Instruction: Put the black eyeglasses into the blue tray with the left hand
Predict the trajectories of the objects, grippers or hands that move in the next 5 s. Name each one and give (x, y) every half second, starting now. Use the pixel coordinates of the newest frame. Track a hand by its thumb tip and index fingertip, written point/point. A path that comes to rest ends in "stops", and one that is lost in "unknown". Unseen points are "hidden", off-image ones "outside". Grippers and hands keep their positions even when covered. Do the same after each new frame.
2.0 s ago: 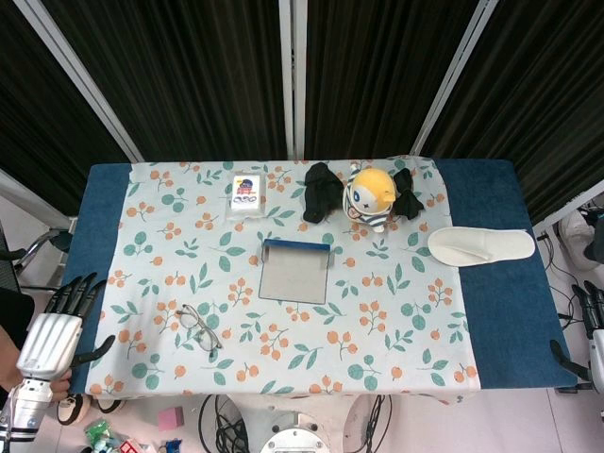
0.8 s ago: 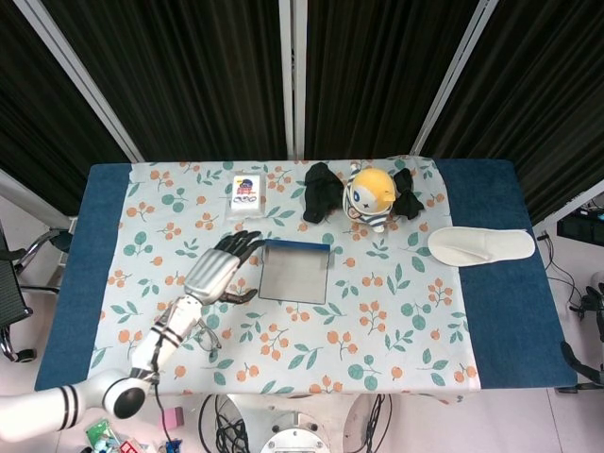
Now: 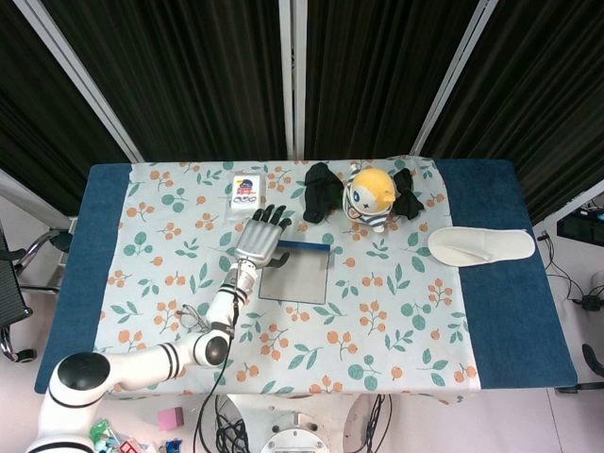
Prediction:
blue tray-like glasses case: (294, 271) (294, 271) (268, 273) (248, 270) (233, 265) stops
left robot hand: (288, 254)/(290, 221) (269, 253)/(274, 228) (244, 248)/(250, 226) (225, 244)/(233, 222) (209, 242)/(223, 200) (212, 262)/(226, 209) (198, 292)/(225, 244) (176, 345)/(208, 307) (192, 339)/(214, 311) (194, 333)/(208, 311) (195, 331)/(207, 312)

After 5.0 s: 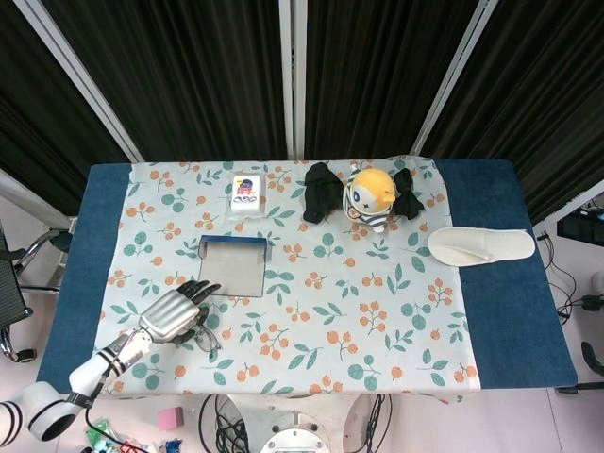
black-framed eyeglasses: (199, 328) (199, 330) (201, 327) (211, 307) (230, 275) (228, 257) (228, 256) (228, 257) (227, 258) (228, 256) (229, 249)
left robot hand: (195, 331)/(207, 312) (197, 330)/(208, 312) (199, 326)/(208, 309) (205, 306)/(214, 288) (223, 279)/(231, 258) (221, 263)/(226, 244) (221, 260)/(226, 238) (225, 263)/(234, 222) (230, 272)/(243, 222) (233, 264)/(247, 216) (233, 260)/(245, 209)
right robot hand: (584, 343)/(574, 303) (584, 343)/(574, 303) (584, 343)/(574, 303) (582, 344)/(574, 304) (593, 344)/(577, 305) stops

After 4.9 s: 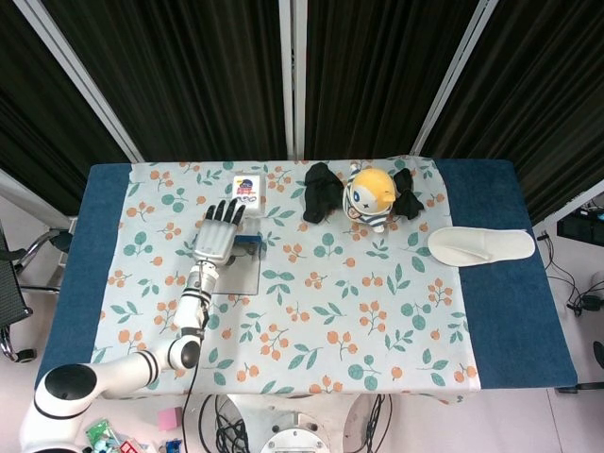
black-framed eyeglasses: (229, 249) (230, 248) (230, 248) (230, 248) (230, 248) (229, 245) (229, 243) (228, 255) (212, 280) (199, 296) hidden
blue tray-like glasses case: (227, 264) (227, 264) (227, 264) (227, 264) (227, 264) (226, 260) (225, 254) (226, 259) (210, 282) (202, 299) (207, 299)
left robot hand: (233, 256)/(244, 205) (229, 289)/(245, 237) (210, 312)/(227, 262) (214, 303)/(228, 254) (213, 297)/(227, 253) (213, 291)/(223, 258) (212, 280)/(219, 257) (212, 275)/(218, 253) (192, 294)/(198, 272) (183, 305)/(190, 283) (193, 300)/(201, 277)
right robot hand: (596, 342)/(578, 305) (598, 341)/(578, 305) (598, 343)/(578, 305) (596, 343)/(578, 305) (593, 342)/(578, 305) (595, 343)/(578, 305) (594, 344)/(578, 305) (593, 343)/(578, 305) (587, 341)/(576, 305) stops

